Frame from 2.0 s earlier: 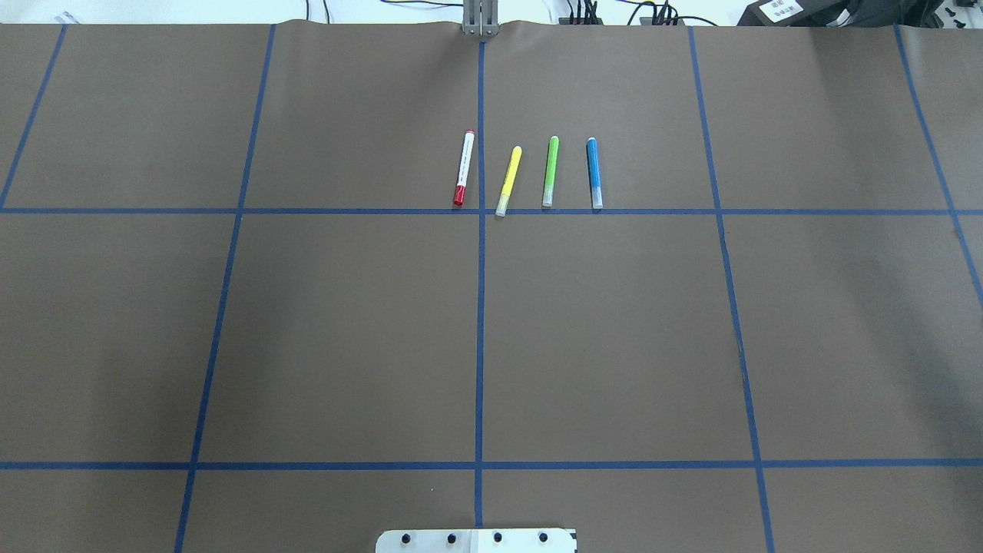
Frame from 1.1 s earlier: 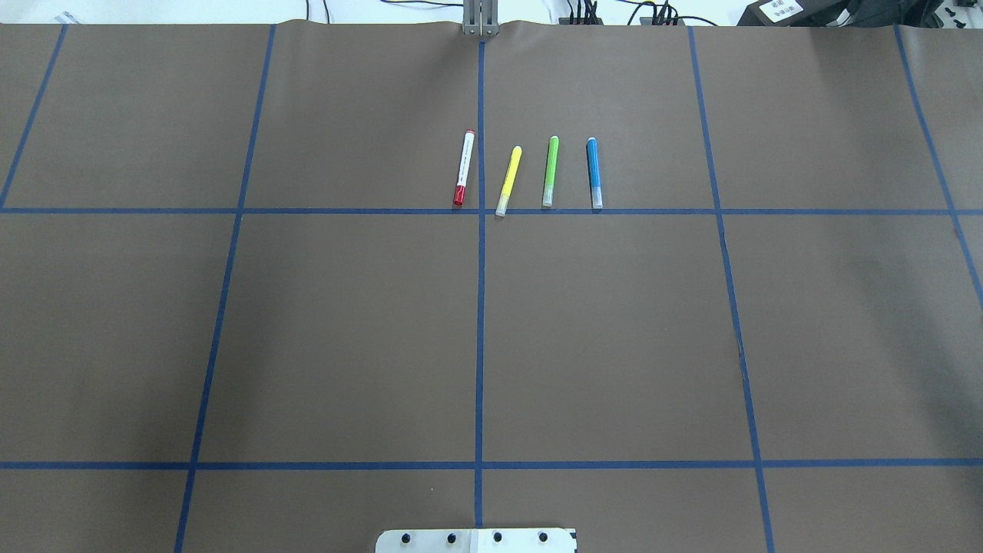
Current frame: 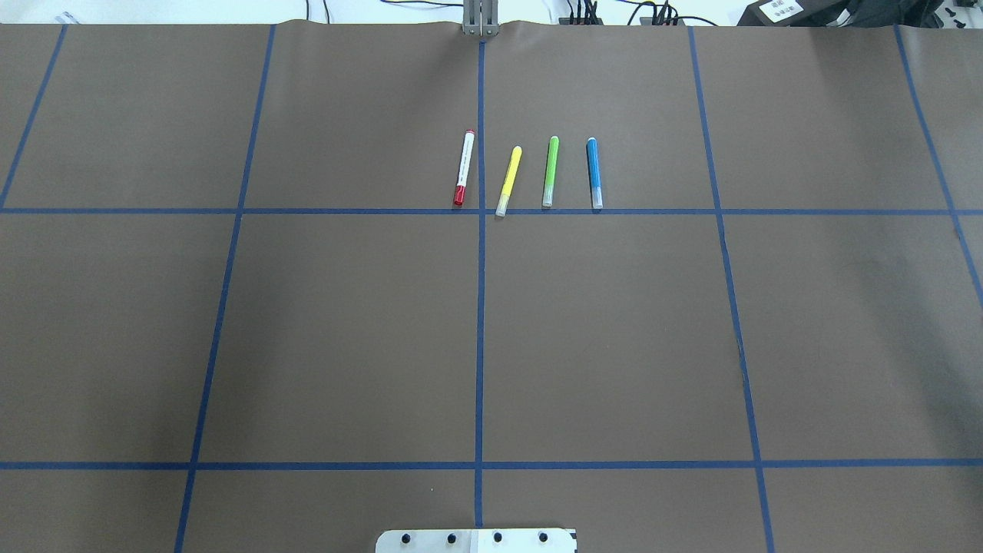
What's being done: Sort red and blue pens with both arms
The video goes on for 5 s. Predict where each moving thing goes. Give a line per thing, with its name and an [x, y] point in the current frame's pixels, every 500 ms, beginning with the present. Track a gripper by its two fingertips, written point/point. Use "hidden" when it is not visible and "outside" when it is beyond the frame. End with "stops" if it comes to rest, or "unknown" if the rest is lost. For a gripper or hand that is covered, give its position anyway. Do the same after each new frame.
robot's left gripper: outside outside outside outside [33, 165]/[85, 169] [199, 157]/[254, 161] [315, 160]/[370, 160] [388, 169]/[439, 173] [420, 174]/[467, 181] [439, 186]/[472, 192] [445, 195]/[469, 199]
robot's right gripper: outside outside outside outside outside outside outside [956, 223]/outside [947, 222]/outside [946, 225]/outside [944, 229]/outside

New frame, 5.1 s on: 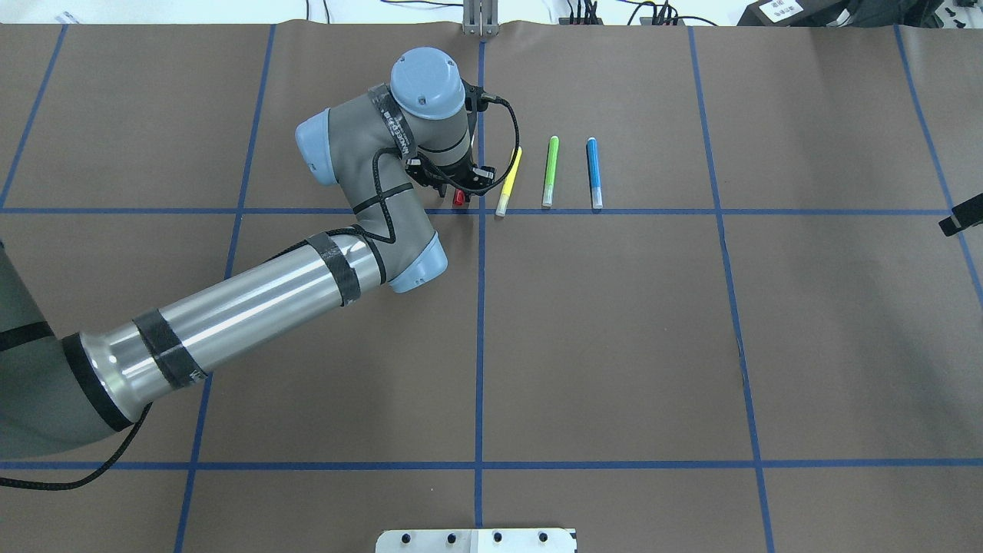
white pen with red cap: [464, 167] [459, 161] [448, 130] [334, 98] [255, 86] hidden hidden hidden hidden hidden hidden
robot's left gripper: [445, 196]/[470, 200] [454, 197]/[462, 199] [449, 164]/[458, 164] [339, 134]/[348, 133] [160, 111]/[170, 112] outside outside outside outside outside outside
robot's right gripper: [944, 230]/outside [944, 231]/outside [944, 231]/outside [940, 232]/outside [929, 222]/[981, 208] [917, 201]/[970, 186] [907, 188]/[962, 171] [900, 189]/[956, 172] [898, 193]/[954, 175] [887, 199]/[940, 182] [872, 202]/[924, 188]

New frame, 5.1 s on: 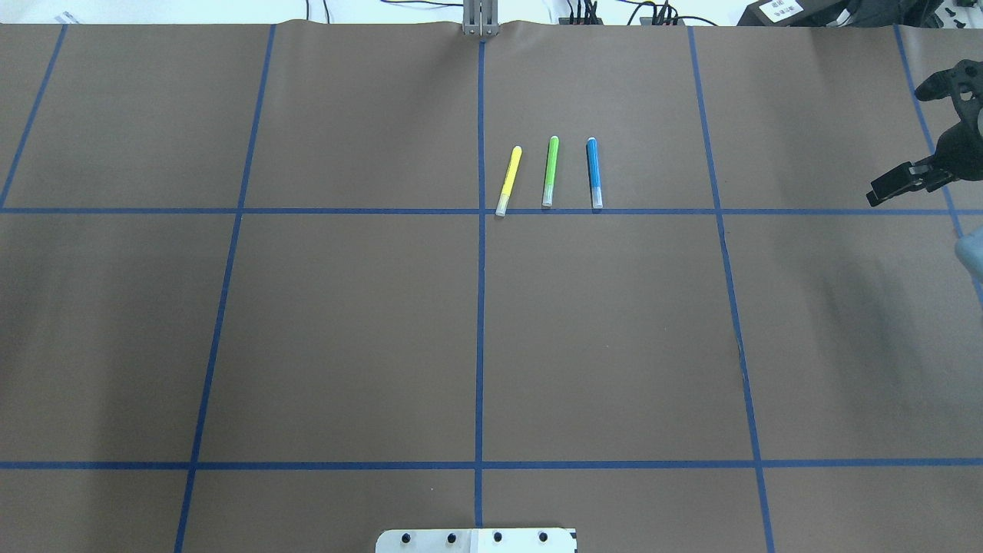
robot's right gripper: [870, 202]/[921, 189] [865, 201]/[916, 188] [865, 202]/[916, 188] [864, 201]/[916, 187] [846, 192]/[898, 181] [768, 186]/[821, 184] [688, 196]/[741, 198] [645, 206]/[698, 207] [620, 207]/[670, 209] [596, 198]/[644, 201] [578, 196]/[620, 197]

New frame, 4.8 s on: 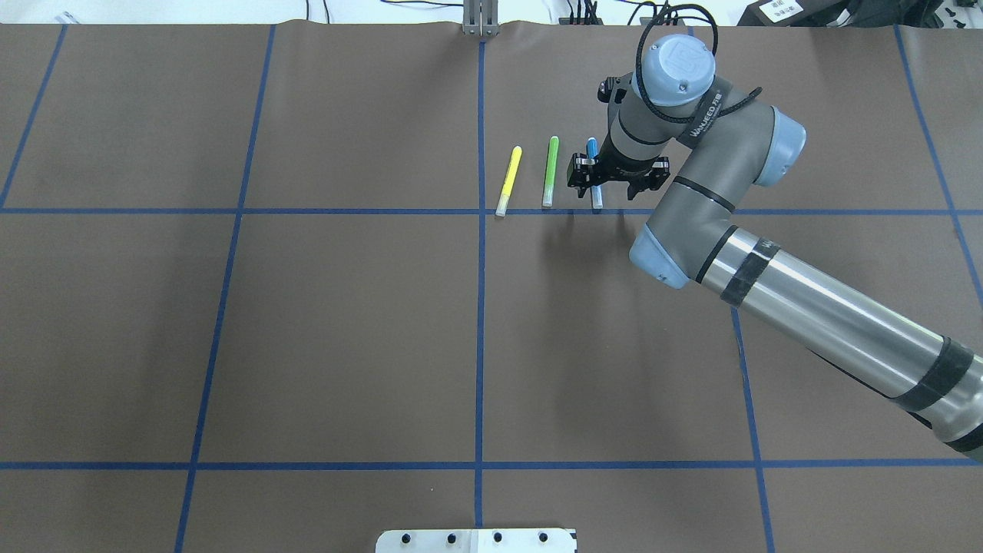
blue pen: [594, 172] [594, 172] [595, 171] [643, 154] [751, 142] [896, 181] hidden hidden hidden hidden hidden
robot's right gripper: [582, 196]/[626, 198] [580, 197]/[613, 198] [590, 202]/[599, 202] [625, 184]/[635, 185] [747, 168]/[757, 168] [902, 209]/[914, 206] outside outside outside outside outside

